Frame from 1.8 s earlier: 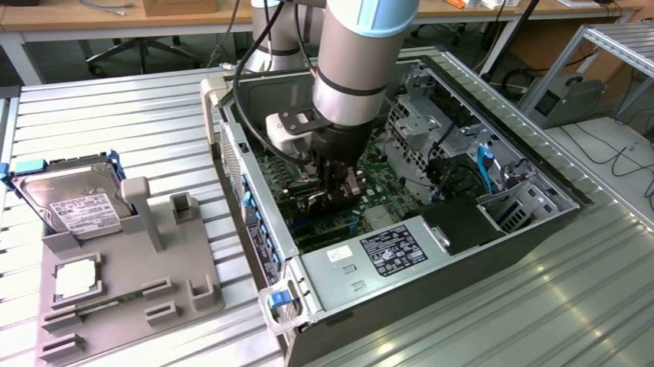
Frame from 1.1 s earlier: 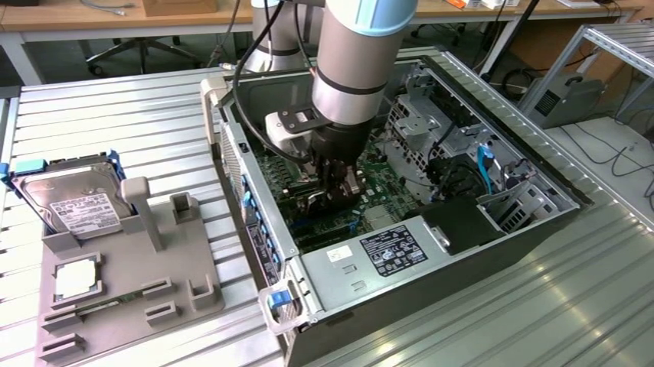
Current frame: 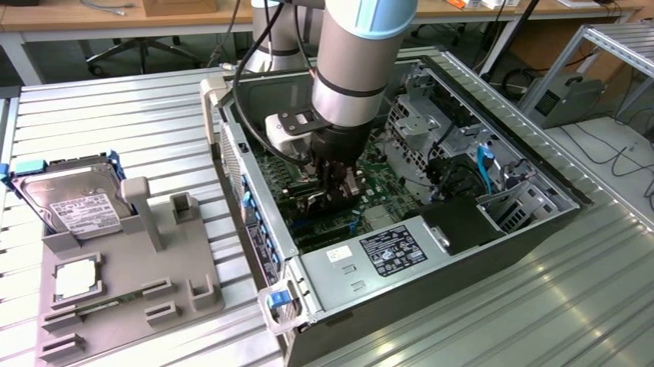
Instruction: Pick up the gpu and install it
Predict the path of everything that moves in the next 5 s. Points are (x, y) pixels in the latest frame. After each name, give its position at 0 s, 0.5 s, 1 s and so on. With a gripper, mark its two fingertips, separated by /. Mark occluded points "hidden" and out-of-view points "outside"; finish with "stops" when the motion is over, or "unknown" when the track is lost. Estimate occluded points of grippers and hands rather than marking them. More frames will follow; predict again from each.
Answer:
gripper: (321, 193)/(325, 201) (320, 192)/(326, 202) (317, 185)/(330, 207) (316, 182)/(331, 209) (317, 178)/(332, 206) (318, 172)/(333, 199) (319, 164)/(334, 191) (320, 150)/(337, 177) (328, 164)/(329, 165) stops

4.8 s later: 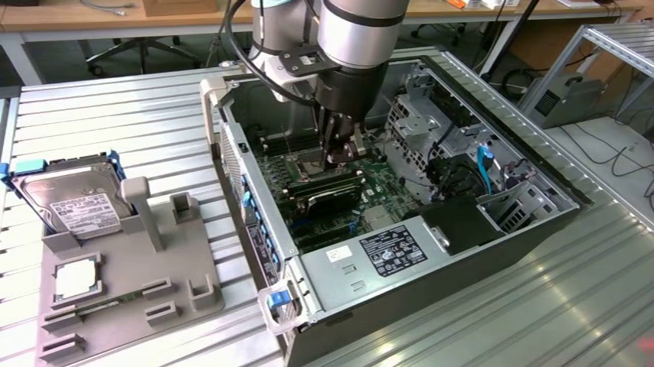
gripper: (328, 165)/(328, 165) (328, 165)/(328, 165) (328, 165)/(328, 166) (327, 172)/(327, 172) (326, 176)/(326, 176) (326, 176)/(326, 176) (325, 178)/(325, 178) (324, 180)/(324, 180) (326, 181)/(326, 181) (325, 186)/(325, 186) (324, 187)/(324, 187)

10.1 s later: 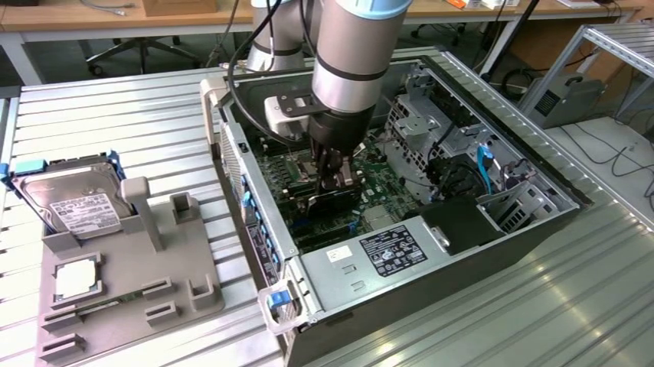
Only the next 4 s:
gripper: (323, 190)/(323, 190) (323, 190)/(323, 191) (323, 189)/(323, 189) (325, 183)/(325, 184) (326, 177)/(326, 177) (328, 169)/(328, 169) (331, 157)/(331, 157) stops

